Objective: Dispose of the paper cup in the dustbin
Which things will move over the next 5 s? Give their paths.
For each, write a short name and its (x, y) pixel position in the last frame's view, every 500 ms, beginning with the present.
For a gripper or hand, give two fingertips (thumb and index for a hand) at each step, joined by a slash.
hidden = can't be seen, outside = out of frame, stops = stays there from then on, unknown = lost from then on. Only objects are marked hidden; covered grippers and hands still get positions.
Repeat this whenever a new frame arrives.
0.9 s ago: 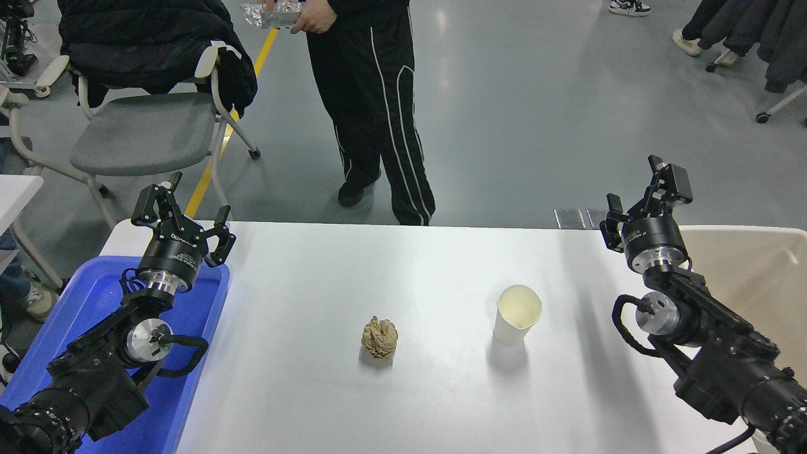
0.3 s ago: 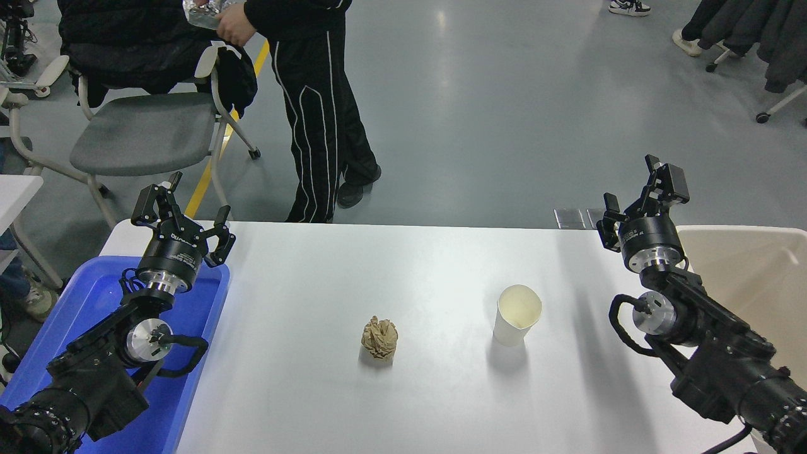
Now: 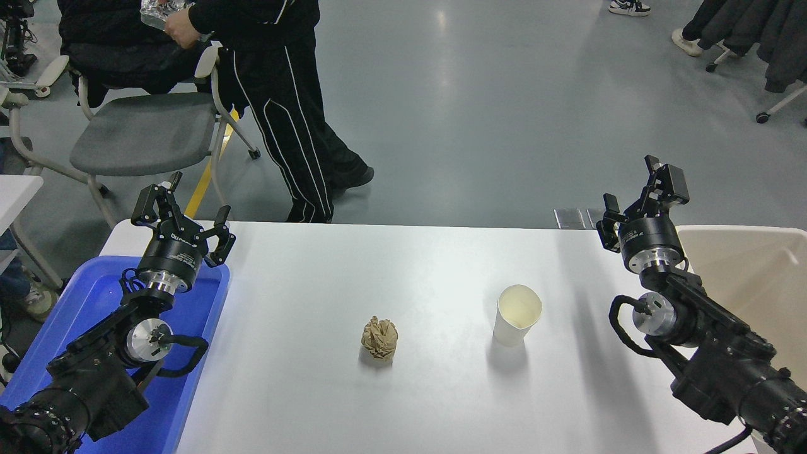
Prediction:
white paper cup: (516, 315) (516, 315) (516, 315) (516, 315) (516, 315) (516, 315) (516, 315) (516, 315) (516, 315) (524, 315) (532, 295)
silver foil tray: (166, 10) (142, 13) (192, 21) (209, 15) (239, 17) (256, 19) (262, 8) (267, 6) (270, 11) (261, 14) (258, 18)
right gripper: (608, 195)/(649, 158) (609, 202)/(649, 163) (611, 203)/(652, 165) (605, 181)/(638, 138) (562, 160)/(583, 135) (532, 169)/(541, 157) (504, 264)/(501, 255) (508, 304)/(504, 295) (520, 312)/(515, 304) (539, 315)/(534, 305) (544, 295)/(540, 284)
left hand: (166, 18)/(166, 34) (163, 16)/(159, 33) (186, 15)/(187, 23) (201, 8)/(205, 17) (228, 8)/(226, 18) (240, 7)/(235, 18) (240, 15)/(237, 32) (244, 11)/(242, 28) (247, 14)/(243, 31) (242, 19)/(237, 35) (234, 11)/(228, 29)
right hand: outside outside (223, 15)/(222, 30) (240, 9)/(239, 25) (268, 14)/(267, 33) (279, 24)/(280, 46) (256, 14)/(259, 33) (258, 13)/(261, 32) (265, 16)/(266, 34) (278, 15)/(279, 33) (285, 20)/(285, 42)

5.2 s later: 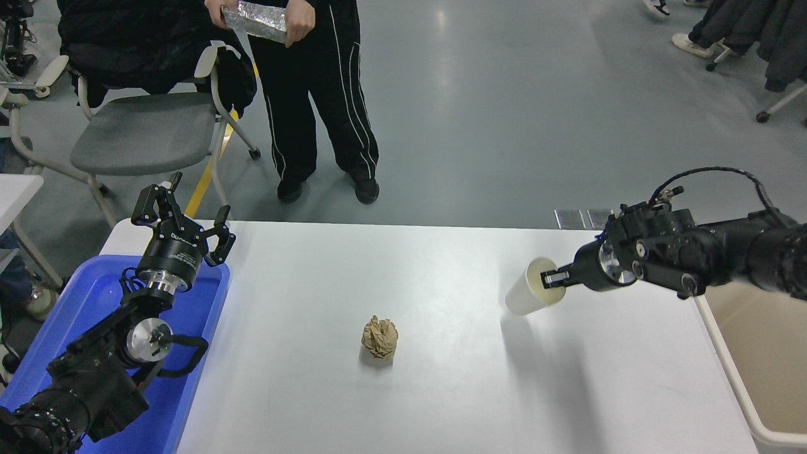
white paper cup: (535, 286) (530, 215) (564, 147) (668, 103) (752, 108) hidden (800, 321) (788, 335) (779, 335) hidden hidden
silver foil tray: (257, 20) (250, 21) (246, 24) (247, 26) (266, 31) (313, 34) (361, 42) (402, 67) (452, 113) (531, 131) (595, 142)
right gripper: (546, 286)/(542, 275) (549, 219)/(550, 207) (586, 157)/(591, 145) (681, 120)/(689, 107) (755, 126)/(762, 116) outside outside (788, 330)/(806, 328) (789, 309)/(806, 307) (788, 261)/(806, 259) outside
left hand: (231, 8)/(224, 26) (227, 10)/(219, 27) (226, 13)/(214, 28) (226, 13)/(212, 28) (241, 19)/(233, 36) (283, 26)/(284, 45) (330, 36)/(333, 55) (369, 60)/(371, 78) (424, 94)/(419, 111) (508, 109)/(500, 123) (566, 121)/(558, 134)
right hand: (288, 23)/(288, 45) (281, 24)/(282, 46) (281, 25)/(283, 45) (284, 25)/(287, 45) (301, 24)/(303, 44) (344, 27)/(345, 46) (392, 34)/(395, 52) (430, 50)/(438, 65) (491, 52)/(496, 67) (587, 60)/(588, 75) (682, 130)/(690, 147)

